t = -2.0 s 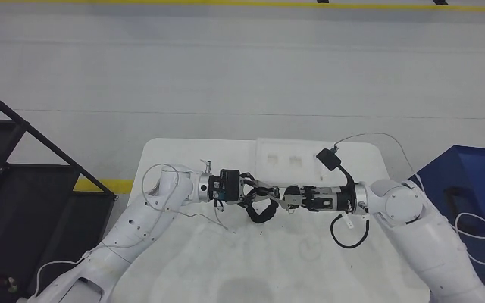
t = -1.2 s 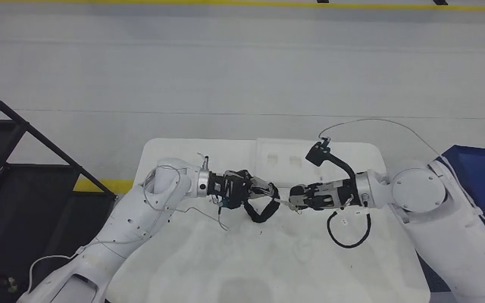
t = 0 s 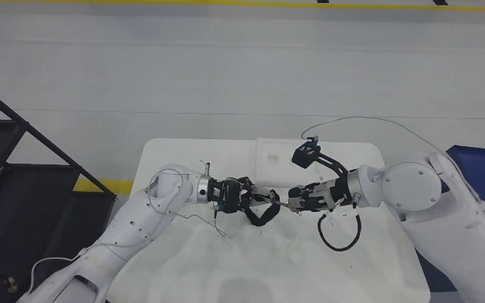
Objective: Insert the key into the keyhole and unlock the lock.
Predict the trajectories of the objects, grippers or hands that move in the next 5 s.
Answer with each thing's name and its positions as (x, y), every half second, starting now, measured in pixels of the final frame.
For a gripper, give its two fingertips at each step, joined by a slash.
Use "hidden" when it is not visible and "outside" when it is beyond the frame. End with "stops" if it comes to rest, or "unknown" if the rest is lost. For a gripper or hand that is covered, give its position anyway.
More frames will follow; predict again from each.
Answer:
black chain lock: (262, 209) (263, 209) (264, 209) (263, 209) (262, 207) (260, 200) (259, 193) (260, 191) (263, 194) stops
small metal key: (286, 205) (284, 205) (285, 203) (285, 201) (283, 196) (277, 179) (273, 163) (274, 159) (280, 167) (282, 171) (283, 174)
robot's left gripper: (271, 196)/(271, 197) (273, 198)/(272, 199) (273, 198)/(273, 199) (273, 196)/(272, 197) (271, 193)/(271, 194) (262, 178)/(262, 180) (263, 170)/(263, 171) (264, 167)/(265, 169) (272, 170)/(272, 171) (274, 172)/(275, 173) (275, 175)/(275, 176)
robot's right gripper: (287, 203)/(288, 202) (285, 201)/(285, 201) (284, 199)/(284, 199) (282, 193)/(282, 193) (274, 187)/(285, 177) (290, 199)/(303, 161) (282, 204)/(295, 160) (280, 206)/(292, 157) (283, 210)/(286, 155) (279, 214)/(277, 159) (291, 203)/(289, 148)

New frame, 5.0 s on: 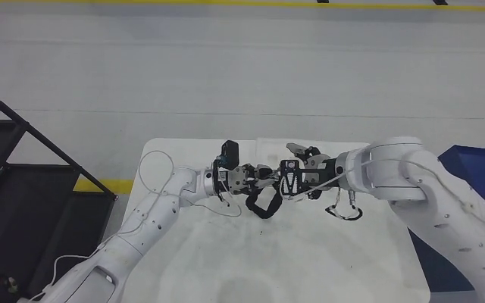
black chain lock: (264, 197) (264, 198) (265, 199) (266, 199) (268, 199) (270, 202) (278, 210) (277, 215) (276, 224) stops
small metal key: (283, 174) (285, 179) hidden hidden (286, 181) (286, 180) (286, 181) (288, 194) (293, 221) (294, 229) (294, 229)
robot's left gripper: (275, 175)/(275, 176) (276, 179)/(276, 181) (277, 181)/(277, 183) (278, 183)/(278, 184) (279, 184)/(279, 185) (280, 182)/(280, 184) (279, 182)/(279, 183) (277, 199)/(277, 200) (286, 209)/(284, 229) (276, 139)/(277, 185) (258, 85)/(263, 132)
robot's right gripper: (291, 203)/(289, 148) (287, 188)/(286, 166) (284, 179)/(284, 174) (282, 183)/(282, 178) (281, 179)/(281, 176) (277, 174)/(278, 173) (274, 178)/(276, 175) (293, 195)/(304, 149) (304, 201)/(311, 155) (310, 183)/(313, 139) (306, 151)/(310, 108)

